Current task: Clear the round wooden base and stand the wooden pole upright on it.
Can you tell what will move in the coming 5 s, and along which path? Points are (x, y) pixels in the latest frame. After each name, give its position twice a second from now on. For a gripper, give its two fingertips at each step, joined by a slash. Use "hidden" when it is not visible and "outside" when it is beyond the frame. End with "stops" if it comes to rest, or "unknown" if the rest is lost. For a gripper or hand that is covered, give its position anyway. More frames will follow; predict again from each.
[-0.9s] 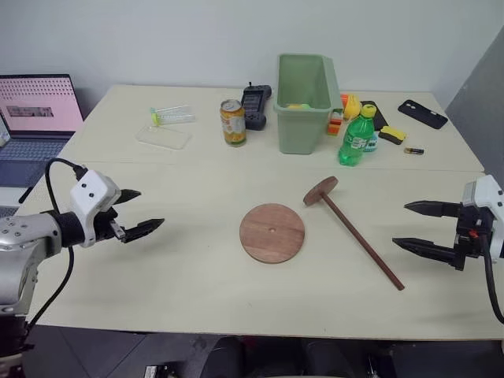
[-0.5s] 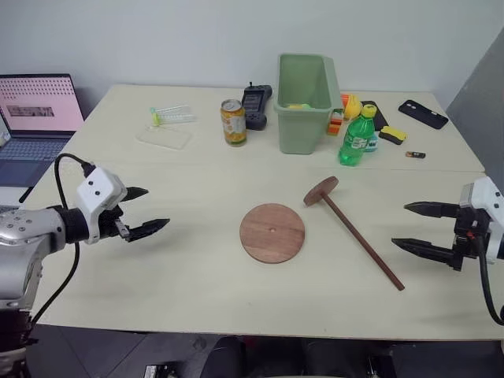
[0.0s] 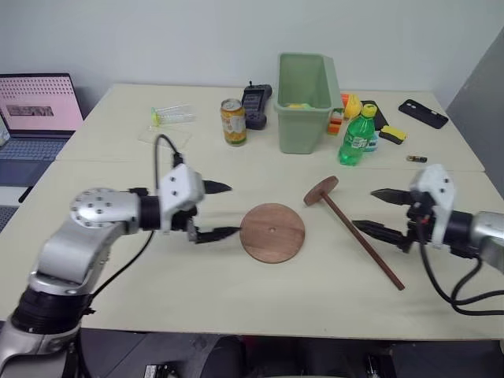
wooden pole with round disc top: (348, 224) (348, 224) (348, 224) (348, 224) (348, 224) (351, 179) (325, 128) (288, 120) (274, 149) (271, 158) (269, 161)
left gripper: (232, 189)/(242, 228) (276, 209)/(278, 250) (284, 210)/(287, 252) (295, 210)/(299, 253) (298, 204)/(303, 248) (289, 190)/(296, 232) (252, 187)/(259, 227) (226, 196)/(232, 235) (223, 207)/(227, 246) (225, 210)/(228, 250) (225, 211)/(228, 251)
right gripper: (370, 193)/(351, 221) (345, 204)/(325, 225) (341, 202)/(323, 218) (338, 205)/(328, 214) (337, 206)/(329, 213) (342, 166)/(334, 174) (317, 124)/(307, 132) (278, 124)/(269, 130) (266, 153)/(257, 157) (262, 160)/(254, 163) (261, 162)/(254, 165)

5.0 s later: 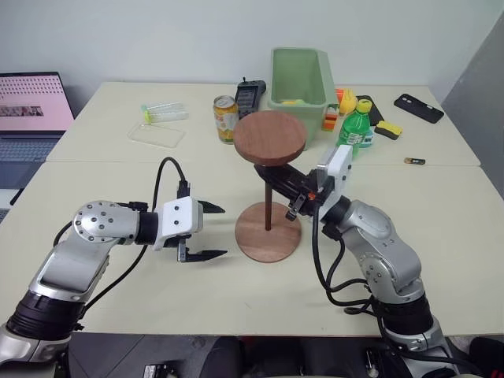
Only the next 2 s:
right gripper: (261, 162)/(254, 165) (261, 170)/(254, 174) (263, 182)/(254, 189) (264, 194)/(254, 204) (265, 201)/(252, 219)

